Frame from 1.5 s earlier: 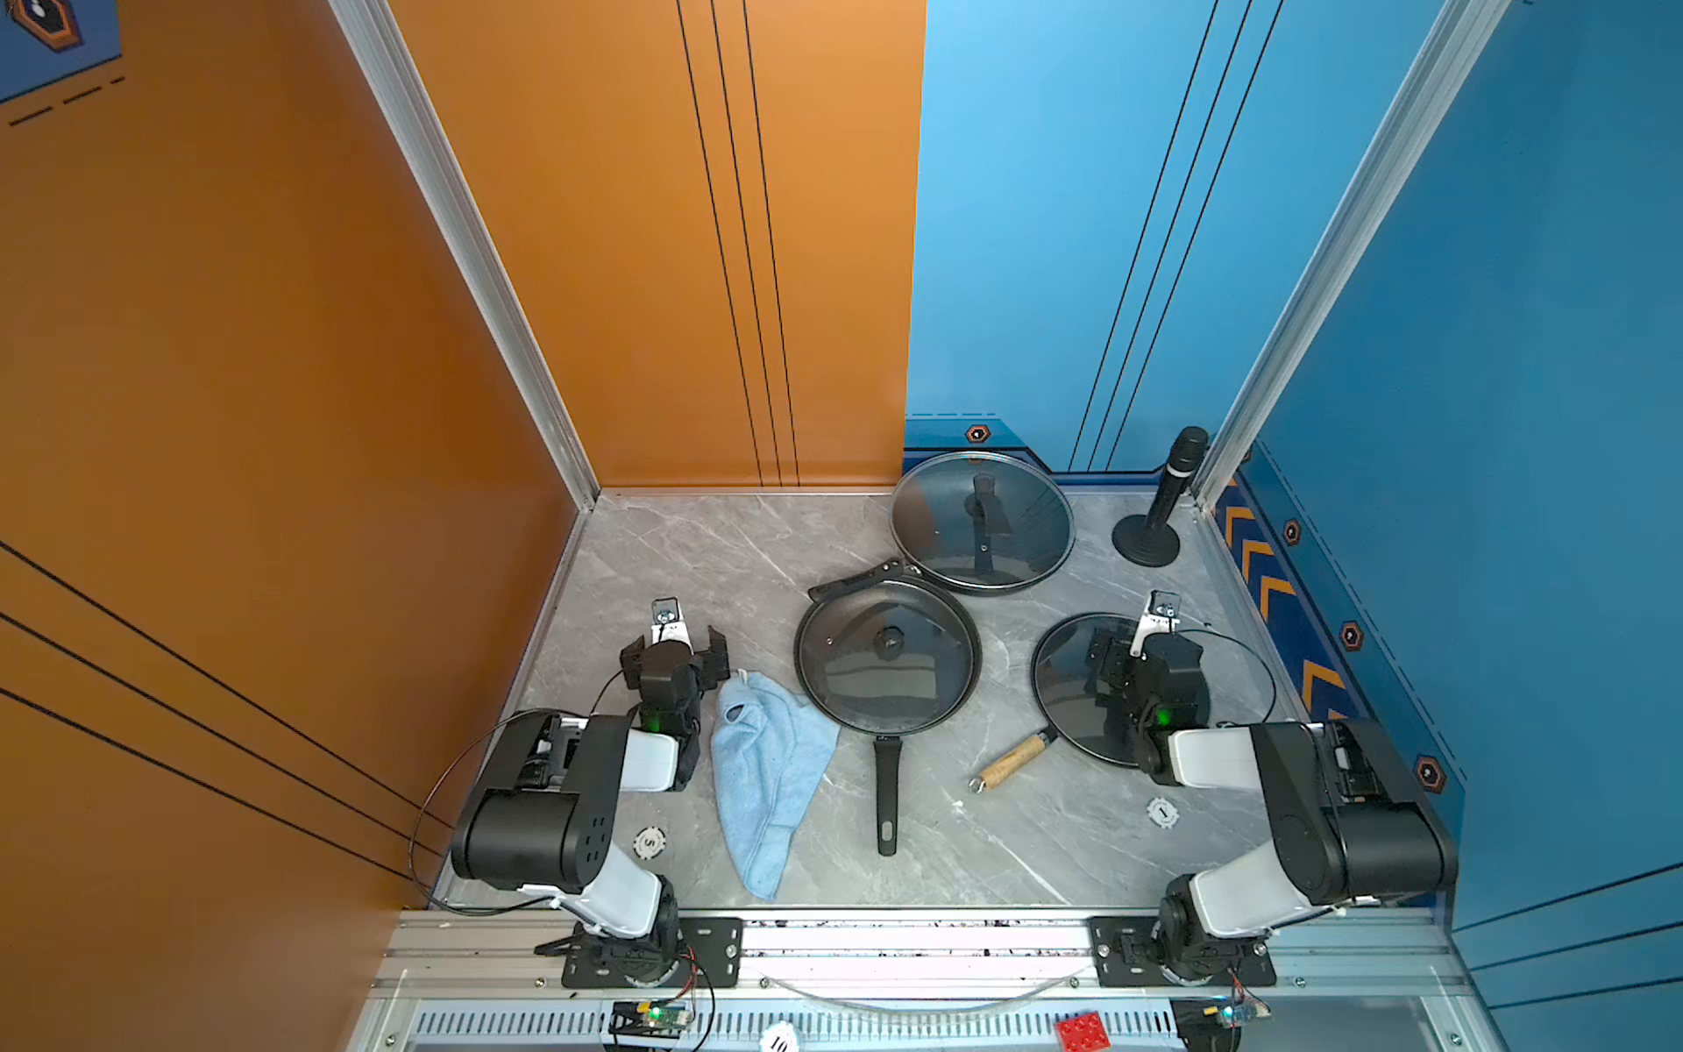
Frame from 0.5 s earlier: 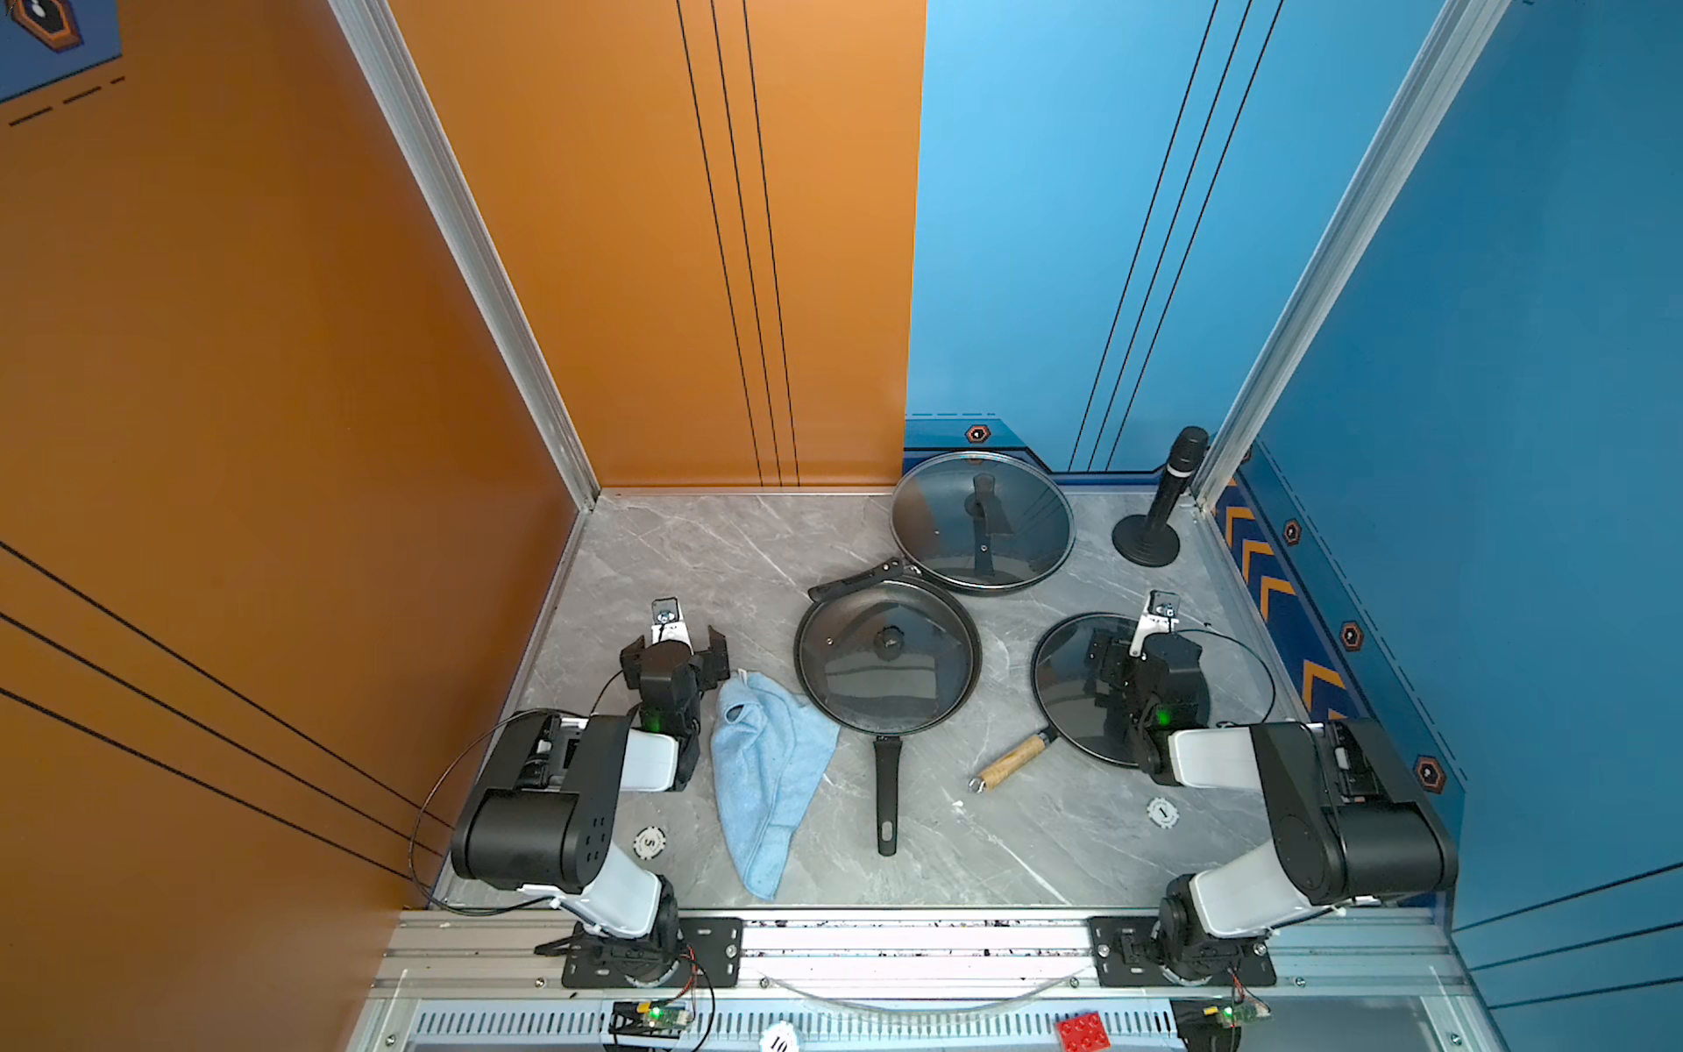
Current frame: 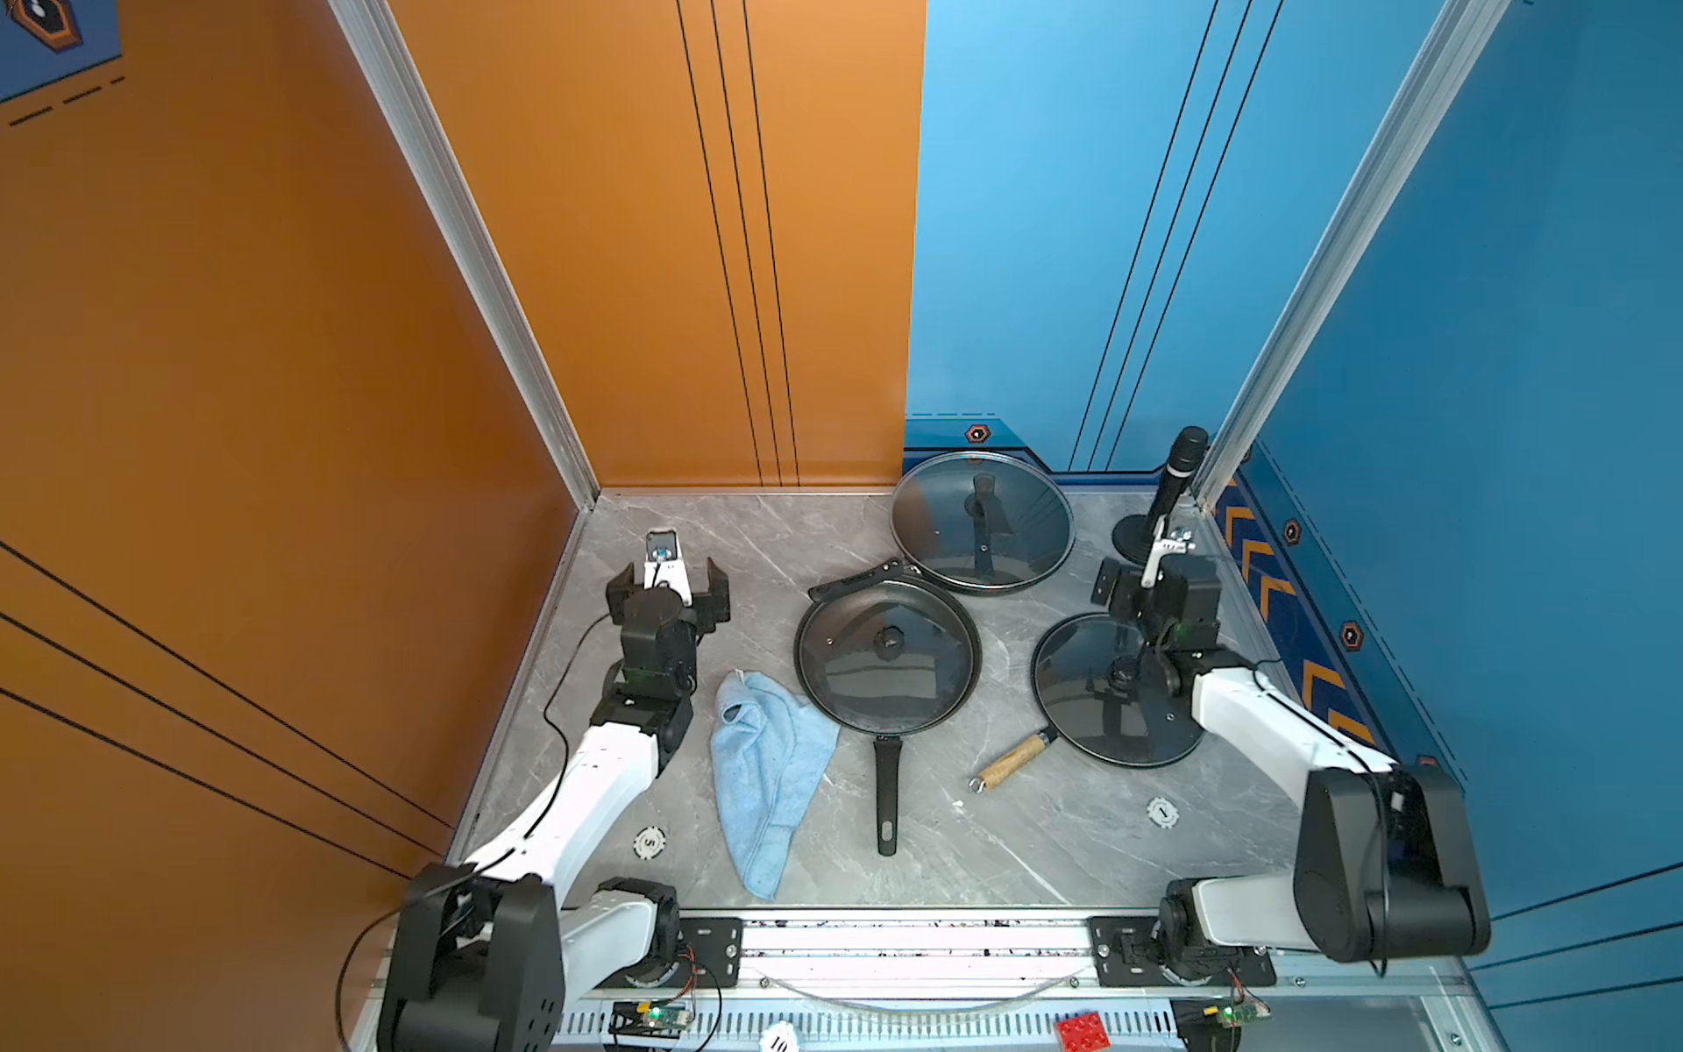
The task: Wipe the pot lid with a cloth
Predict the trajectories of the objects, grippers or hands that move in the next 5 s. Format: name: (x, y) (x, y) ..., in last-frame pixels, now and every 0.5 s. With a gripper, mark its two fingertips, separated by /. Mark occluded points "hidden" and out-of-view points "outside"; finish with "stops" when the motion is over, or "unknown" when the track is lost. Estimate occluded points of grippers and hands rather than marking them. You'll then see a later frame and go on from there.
glass pot lid with black knob: (1115, 689) (1115, 689) (1115, 689) (1115, 689) (1115, 689) (1115, 689) (1115, 689) (1115, 689) (1116, 676) (1109, 609) (1113, 592)
left gripper: (623, 568)/(715, 560) (705, 552)/(794, 549) (786, 536)/(873, 537) (865, 523)/(949, 530) (899, 550)/(978, 584) (860, 555)/(939, 579) (799, 565)/(889, 571) (775, 575)/(867, 576) (736, 615)/(816, 619) (774, 667)/(806, 705) (810, 690)/(815, 726)
right gripper: (1102, 568)/(1178, 573) (1108, 576)/(1184, 583) (1114, 584)/(1191, 593) (1119, 595)/(1194, 606) (1102, 650)/(1154, 663) (1097, 665)/(1149, 676) (1107, 663)/(1152, 673) (1110, 665)/(1149, 673) (1116, 648)/(1140, 658) (1121, 588)/(1133, 606) (1129, 574)/(1136, 596)

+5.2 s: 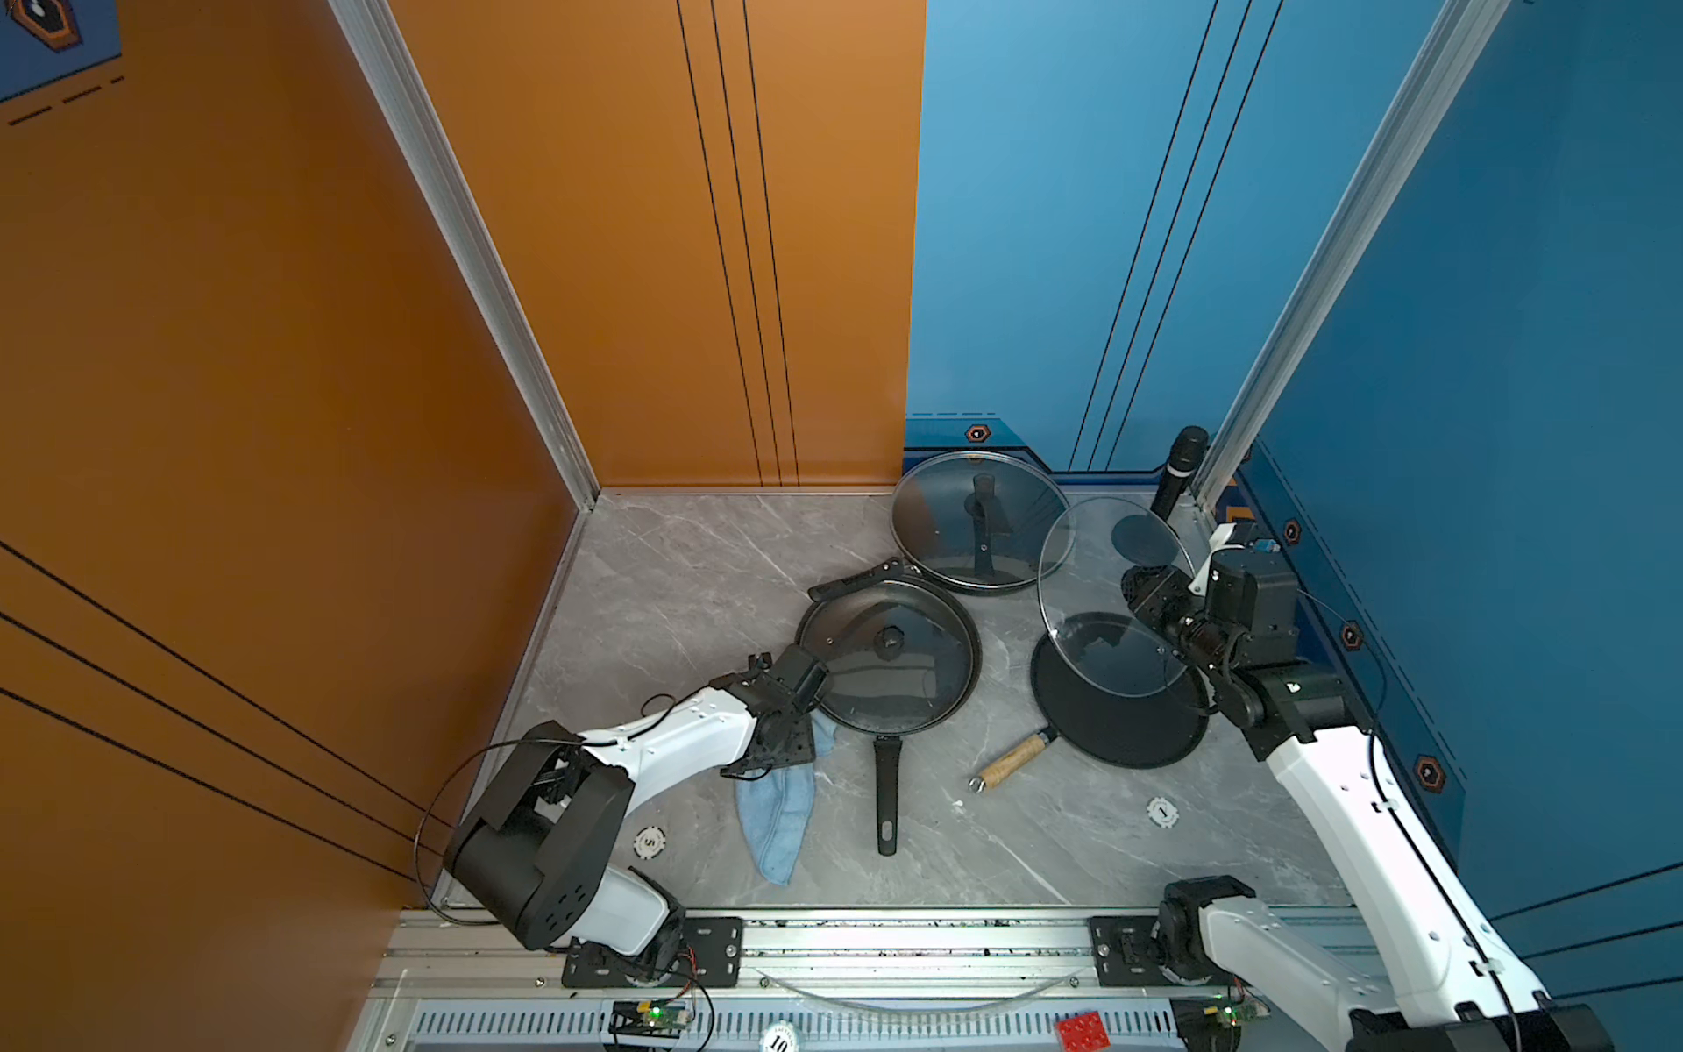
glass pot lid with black knob: (1118, 597) (1074, 588) (982, 514) (915, 461) (904, 459) (898, 453) (895, 455) (905, 439) (892, 452) (891, 483) (923, 516)
light blue cloth: (778, 776) (772, 732) (841, 626) (881, 533) (879, 491) (891, 474) (859, 482) (904, 456) (874, 498) (817, 524) (847, 526)
left gripper: (810, 697)/(815, 718) (775, 675)/(789, 683) (831, 586)/(839, 598) (867, 503)/(869, 518) (876, 456)/(878, 468) (897, 434)/(901, 445) (853, 447)/(858, 460) (897, 414)/(902, 425) (870, 457)/(874, 470) (799, 482)/(804, 495) (835, 485)/(839, 498)
right gripper: (1133, 579)/(1141, 602) (1092, 568)/(1097, 591) (1002, 505)/(1003, 529) (941, 459)/(939, 484) (941, 453)/(939, 480) (939, 448)/(937, 474) (935, 449)/(932, 476) (945, 433)/(942, 459) (933, 444)/(931, 470) (924, 472)/(927, 495) (949, 500)/(953, 522)

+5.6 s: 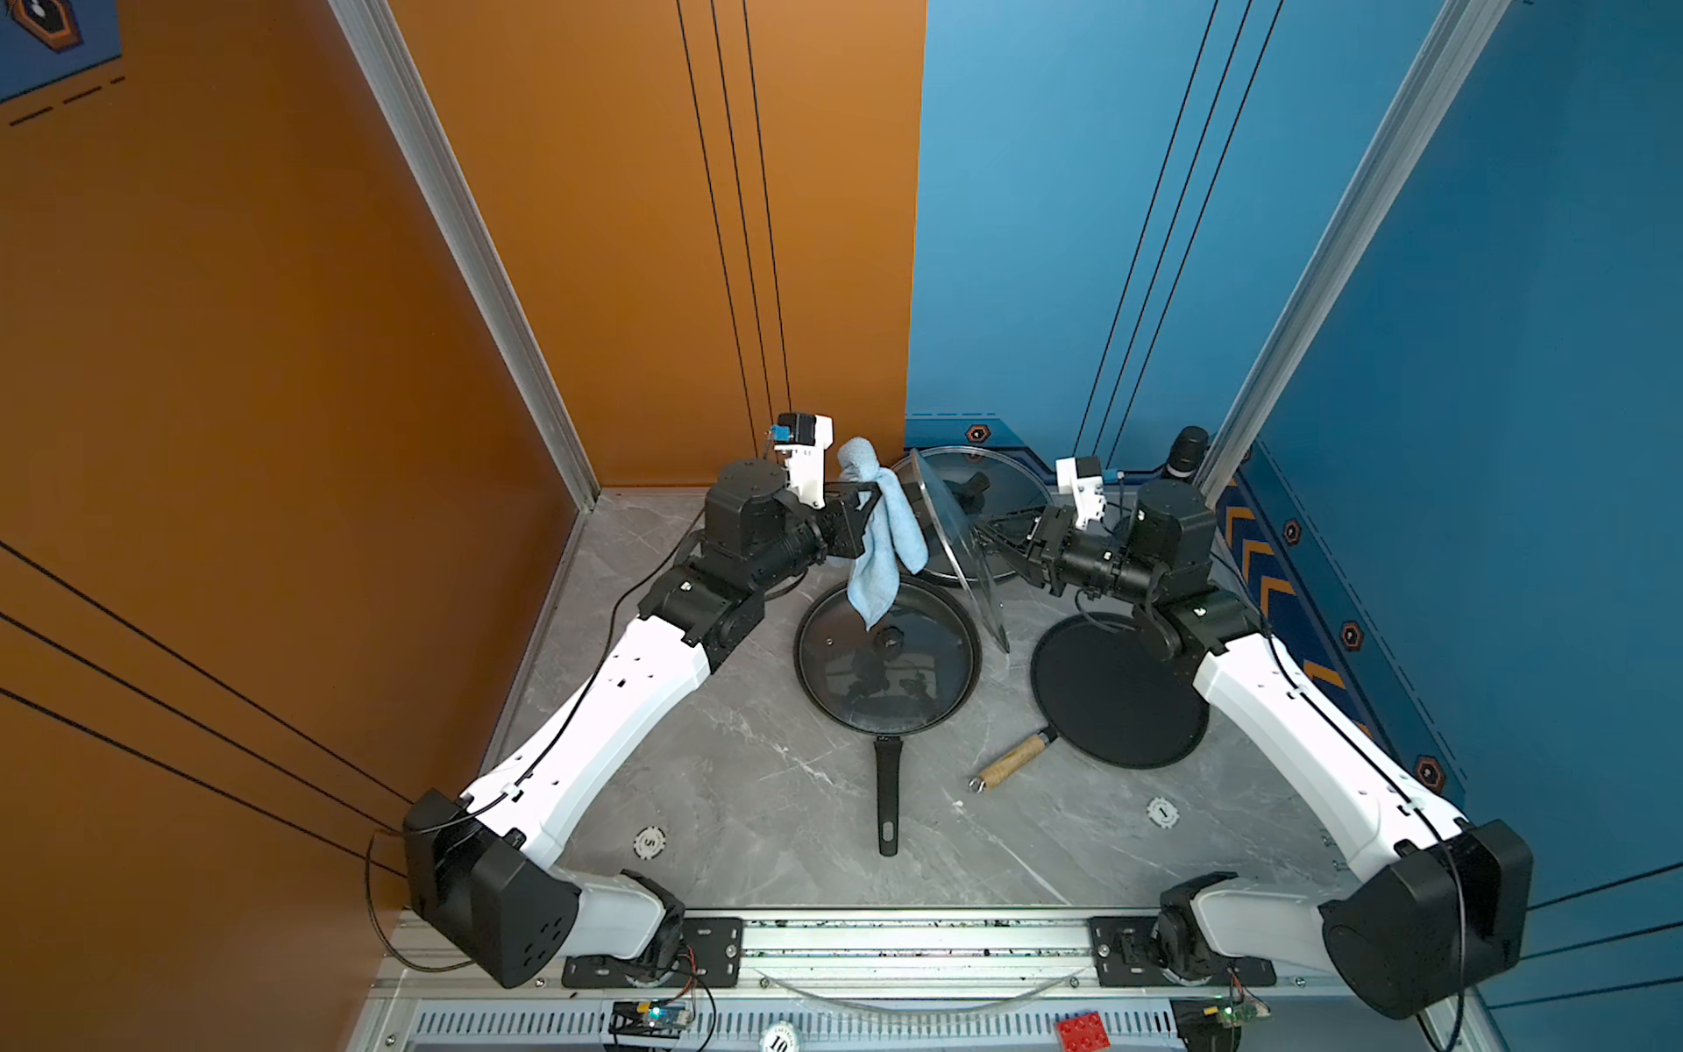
glass pot lid with black knob: (960, 552) (943, 459) (946, 415) (945, 414) (937, 427) (953, 427) (975, 424) (980, 427) (984, 430) (986, 426) (992, 411)
light blue cloth: (881, 529) (934, 511) (932, 500) (910, 494) (936, 486) (935, 488) (950, 468) (967, 451) (937, 463) (968, 442) (981, 439)
left gripper: (876, 489)/(878, 502) (938, 473)/(941, 483) (936, 461)/(940, 473) (911, 455)/(917, 468) (940, 445)/(944, 459) (933, 448)/(937, 462) (951, 424)/(956, 437) (973, 405)/(978, 417) (942, 419)/(948, 436) (972, 402)/(976, 418) (975, 407)/(979, 421)
right gripper: (978, 531)/(984, 552) (971, 441)/(972, 464) (977, 398)/(974, 424) (973, 399)/(971, 425) (968, 409)/(966, 436) (979, 410)/(976, 436) (999, 408)/(997, 434) (1009, 410)/(1009, 437) (1011, 410)/(1013, 437) (1014, 406)/(1015, 432) (1015, 394)/(1015, 420)

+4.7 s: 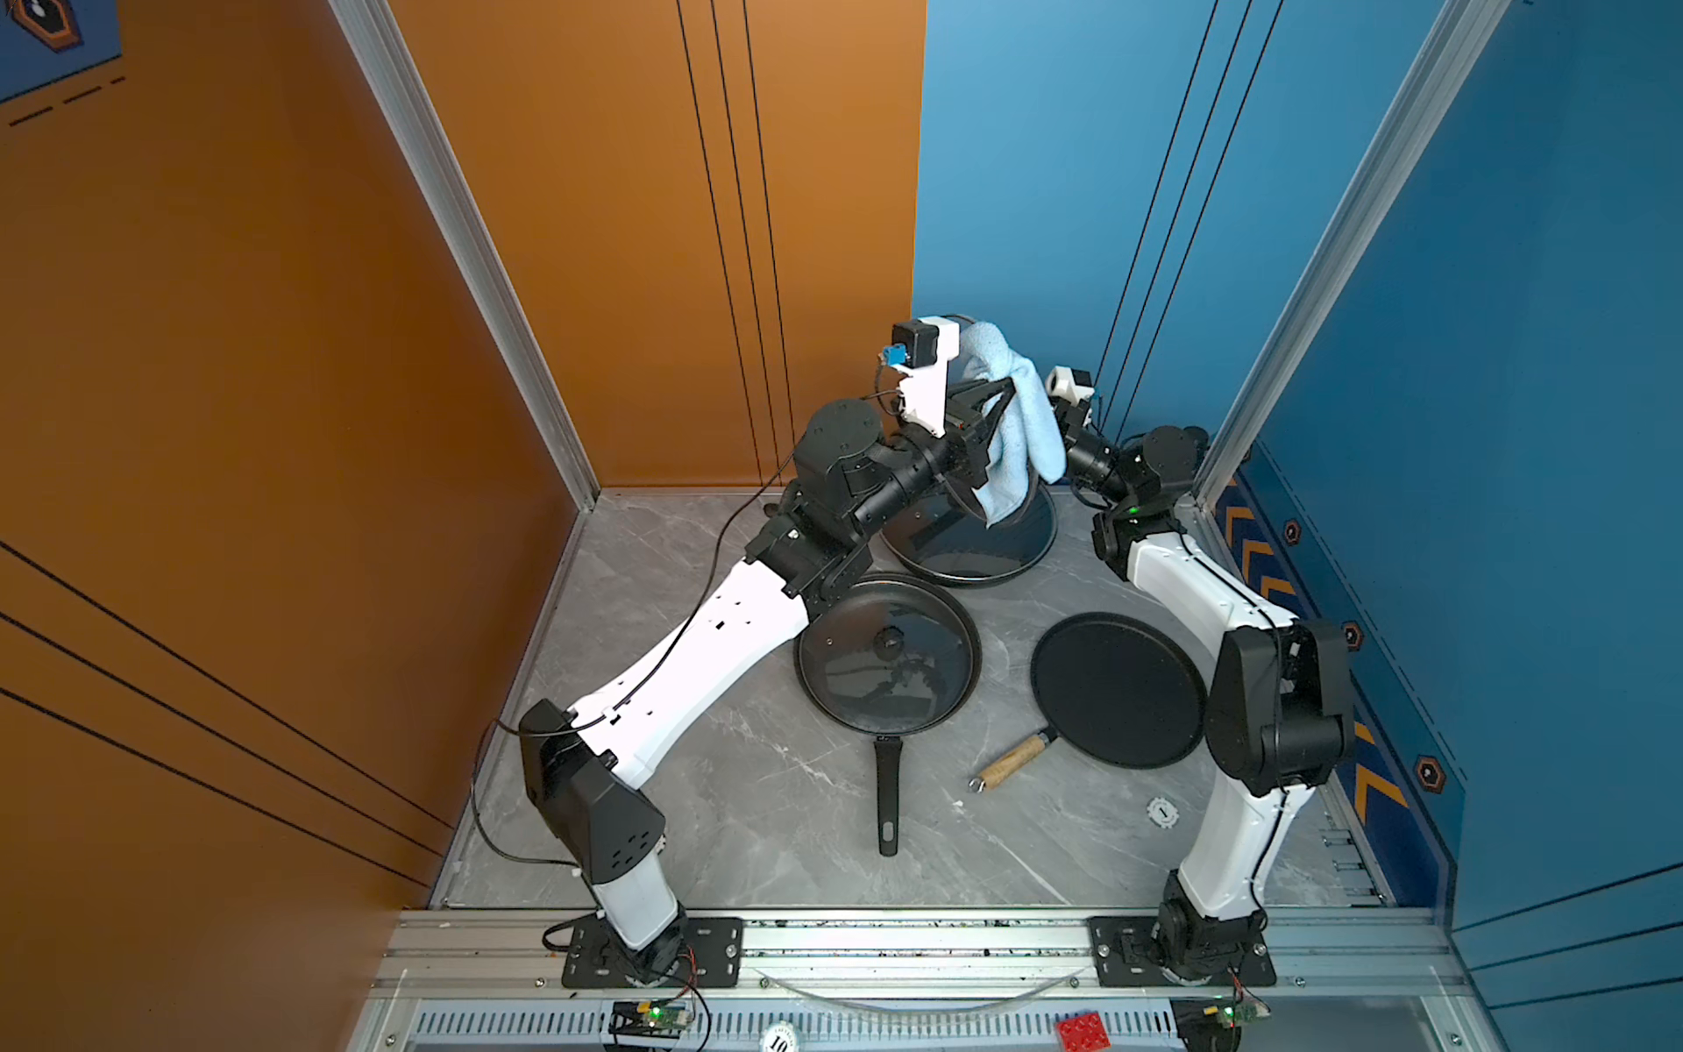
glass pot lid with black knob: (986, 421) (997, 402) (999, 398) (968, 397) (981, 403) (983, 418) (983, 427) (981, 429) (962, 452) (953, 467) (970, 450)
light blue cloth: (1007, 418) (957, 458) (964, 449) (1020, 456) (1007, 487) (994, 462) (975, 461) (884, 497) (953, 442) (892, 433) (884, 492)
left gripper: (1010, 381)/(1012, 394) (944, 429)/(949, 444) (964, 409)/(967, 423) (1029, 432)/(1031, 446) (1012, 462)/(1013, 477) (992, 427)/(996, 441) (972, 416)/(976, 430) (886, 457)/(892, 473) (946, 384)/(952, 394) (870, 389)/(878, 398) (868, 452)/(876, 465)
right gripper: (1015, 402)/(1015, 429) (1015, 387)/(1015, 413) (1022, 380)/(1022, 406) (991, 379)/(989, 405) (993, 386)/(991, 412) (1005, 398)/(1002, 424) (1004, 406)/(1002, 432) (997, 408)/(994, 434) (992, 427)/(989, 453) (985, 439)/(981, 465) (994, 423)/(991, 450)

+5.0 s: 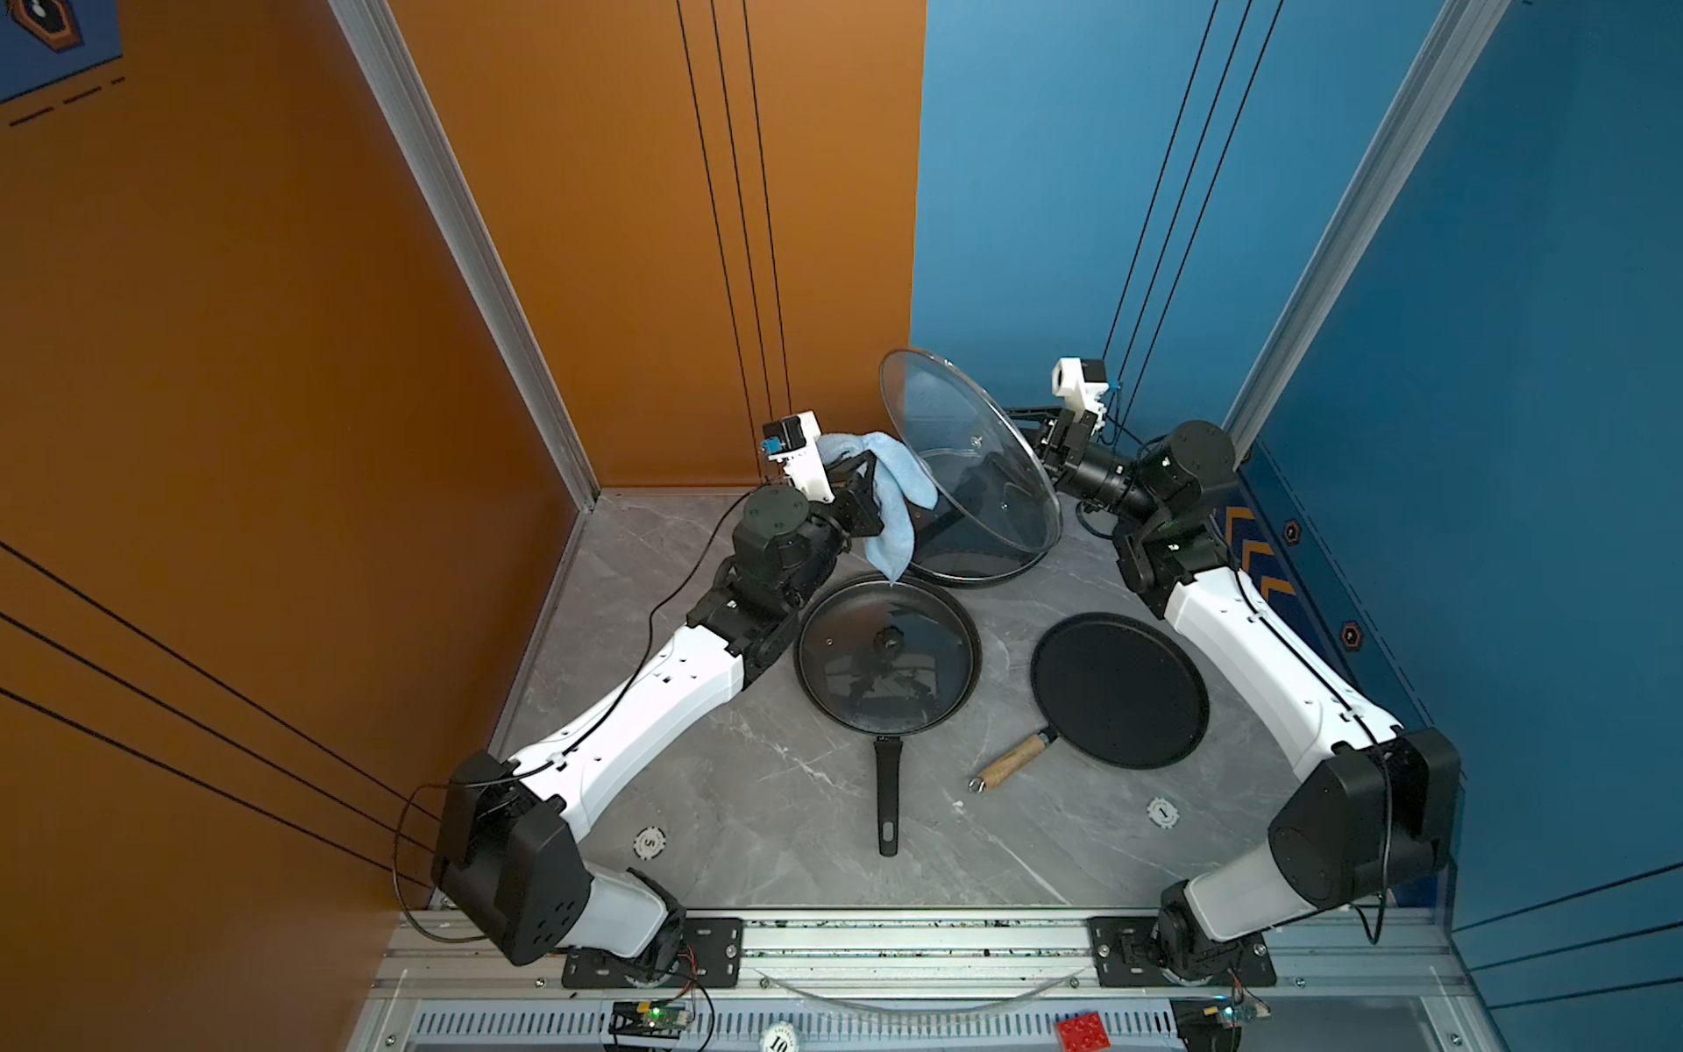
glass pot lid with black knob: (970, 450) (957, 450) (966, 424) (974, 410) (964, 412) (971, 451) (953, 533) (937, 564) (942, 571) (977, 550) (1012, 529)
light blue cloth: (884, 492) (946, 475) (951, 500) (949, 459) (919, 470) (838, 503) (825, 508) (895, 495) (933, 503) (938, 527) (944, 552)
left gripper: (868, 452)/(876, 466) (932, 441)/(938, 452) (940, 467)/(947, 477) (936, 422)/(944, 430) (903, 435)/(911, 446) (823, 463)/(831, 477) (817, 462)/(827, 479) (908, 451)/(912, 466) (950, 476)/(950, 492) (944, 492)/(946, 509) (939, 508)/(941, 526)
right gripper: (994, 423)/(991, 450) (983, 427)/(978, 453) (981, 405)/(978, 431) (983, 392)/(980, 418) (977, 392)/(976, 418) (982, 423)/(992, 447) (953, 516)/(961, 536) (937, 559)/(951, 553) (940, 575)/(957, 560) (968, 556)/(989, 543) (997, 537)/(1020, 526)

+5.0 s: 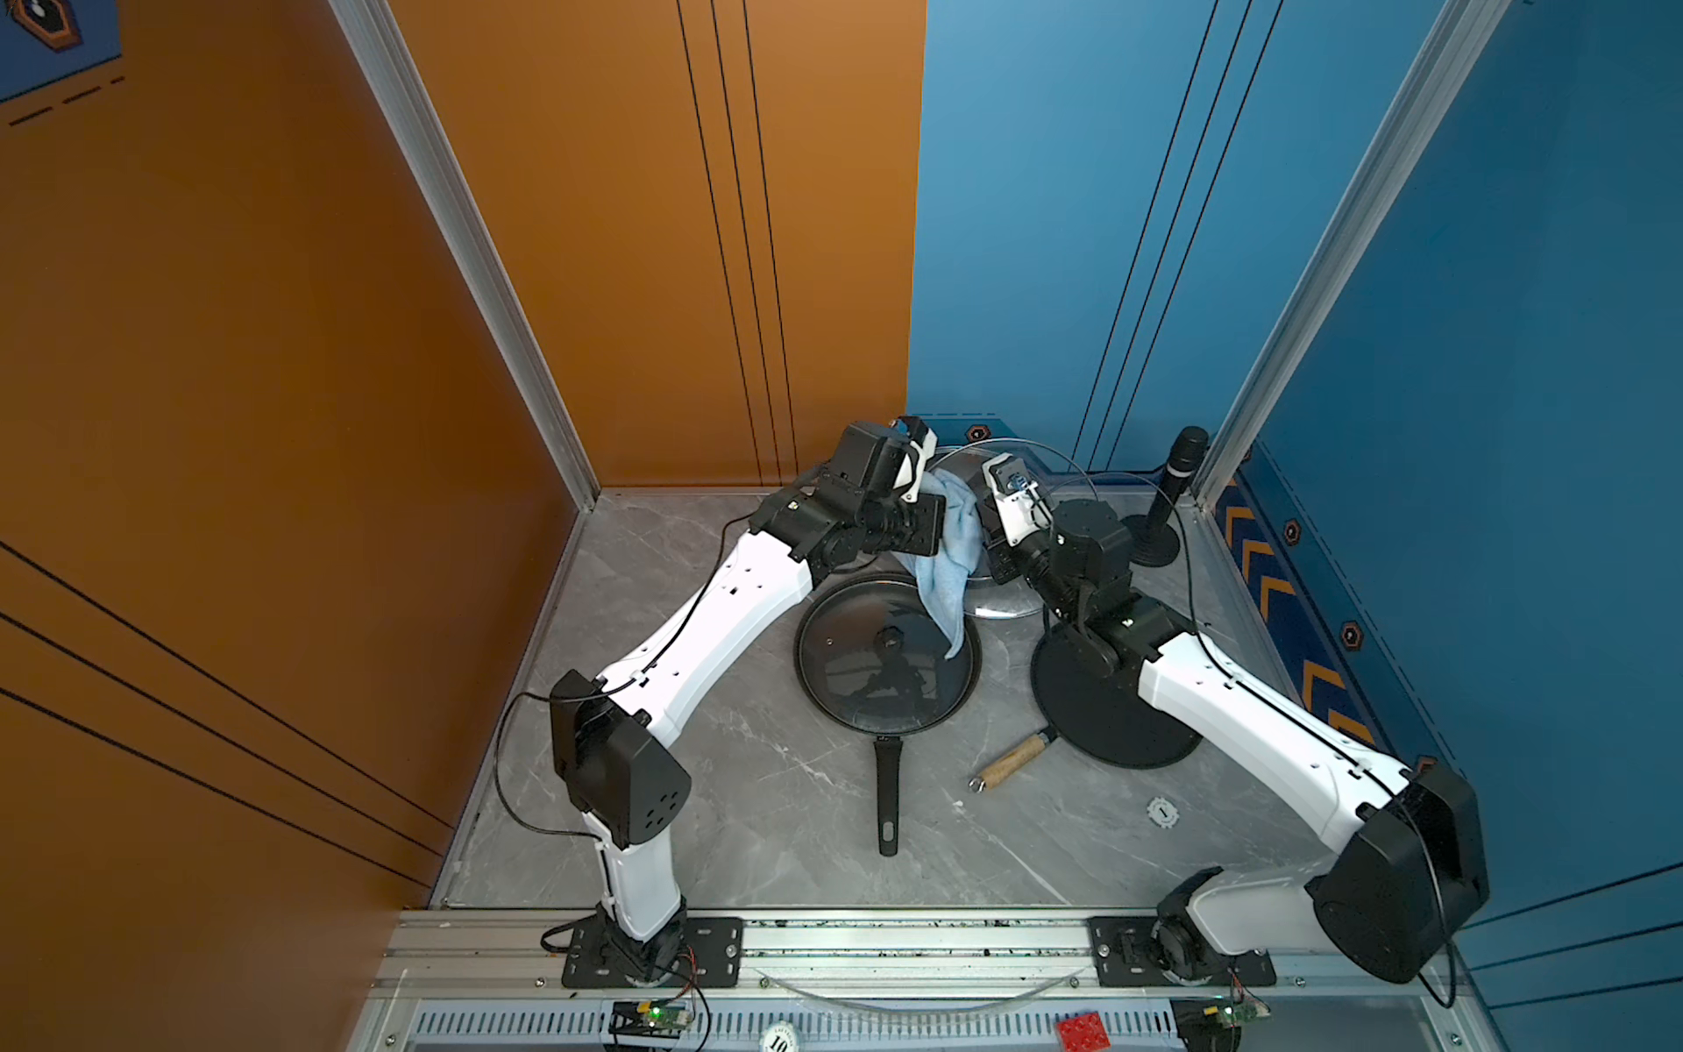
glass pot lid with black knob: (1012, 529) (1018, 514) (1023, 500) (992, 488) (956, 519) (946, 558) (920, 595) (907, 592) (943, 563) (944, 567) (957, 571)
light blue cloth: (944, 552) (936, 551) (929, 550) (888, 531) (864, 531) (863, 503) (895, 425) (978, 503) (901, 490) (911, 513) (857, 547)
left gripper: (939, 508)/(941, 526) (934, 514)/(938, 531) (930, 521)/(935, 537) (897, 489)/(904, 504) (868, 484)/(876, 500) (850, 463)/(857, 479) (894, 391)/(900, 409) (968, 489)/(973, 504) (883, 472)/(888, 488) (913, 501)/(919, 516) (844, 521)/(855, 534)
right gripper: (997, 537)/(1020, 526) (1010, 515)/(1027, 518) (1023, 493)/(1033, 511) (987, 478)/(1001, 481) (947, 514)/(966, 501) (936, 562)/(951, 544) (910, 613)/(918, 589) (899, 612)/(907, 589) (930, 590)/(941, 569) stops

